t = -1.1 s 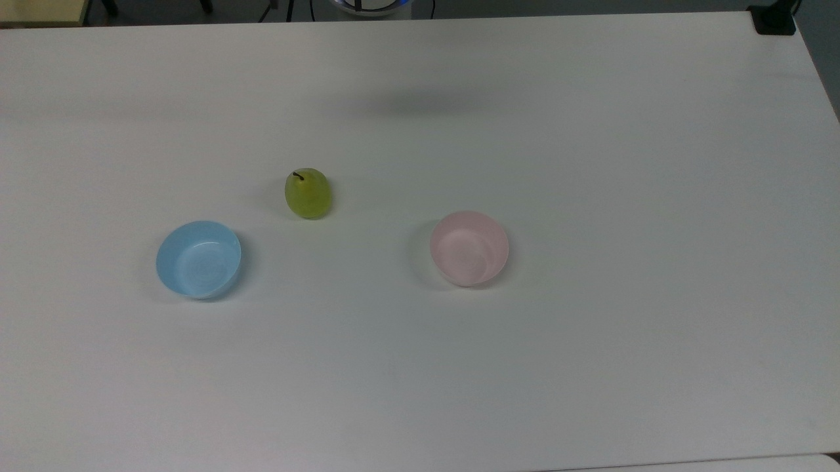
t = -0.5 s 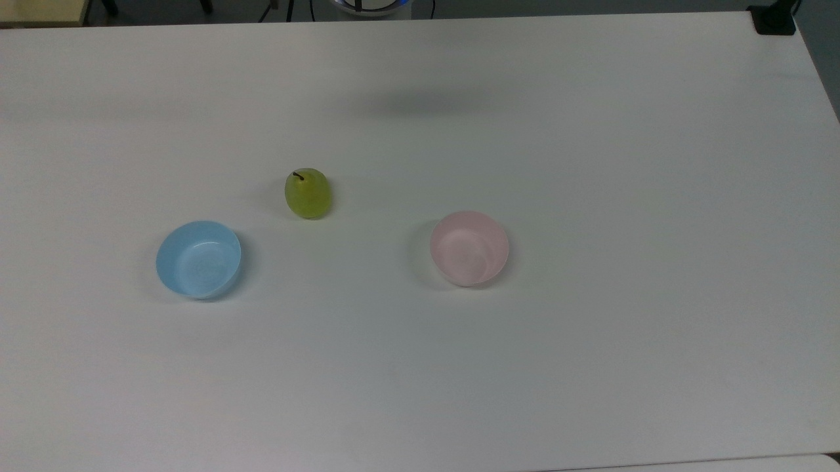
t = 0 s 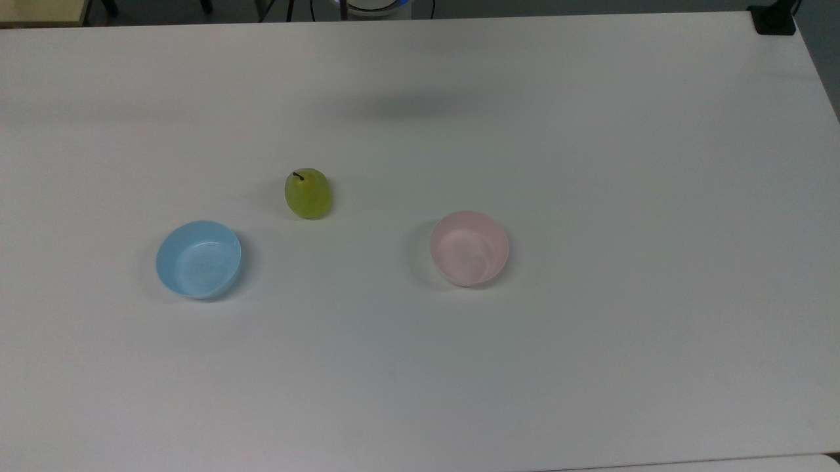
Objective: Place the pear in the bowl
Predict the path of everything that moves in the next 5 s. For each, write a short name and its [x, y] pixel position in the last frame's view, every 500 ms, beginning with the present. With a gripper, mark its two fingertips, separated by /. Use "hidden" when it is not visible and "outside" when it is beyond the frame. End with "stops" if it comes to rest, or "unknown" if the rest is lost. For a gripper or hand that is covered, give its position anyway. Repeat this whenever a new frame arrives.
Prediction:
green pear: [308, 193] [308, 193] [308, 193] [308, 193] [310, 195] [307, 194] [292, 182] [355, 185] [435, 221] [463, 244] [469, 250]
black robot gripper: [260, 20]/[344, 20] [248, 69]/[325, 68] [256, 130]/[325, 129] [277, 179]/[340, 181] [287, 197]/[336, 201] [283, 197]/[330, 201] [266, 184]/[319, 191] [328, 188]/[383, 194] [408, 225]/[460, 225] [438, 250]/[488, 249] [444, 254]/[496, 251]

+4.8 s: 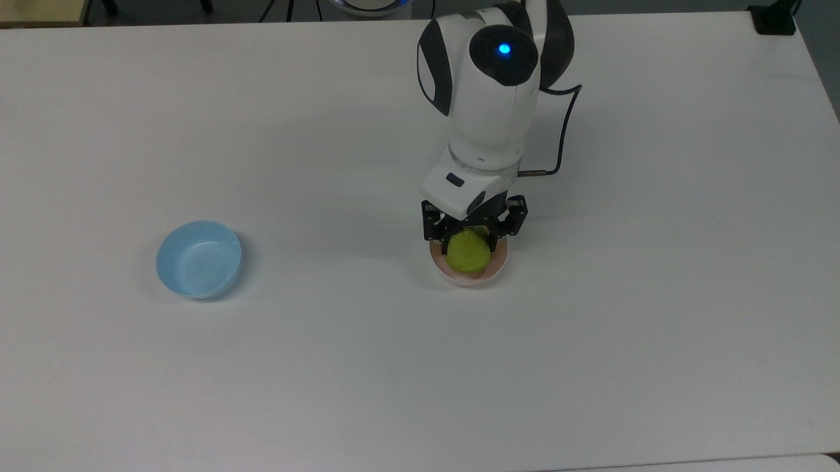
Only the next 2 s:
black robot gripper: [444, 253]/[493, 250] [445, 255]/[499, 252] [441, 249]/[508, 245] [369, 153]/[444, 151] [319, 87]/[400, 85]

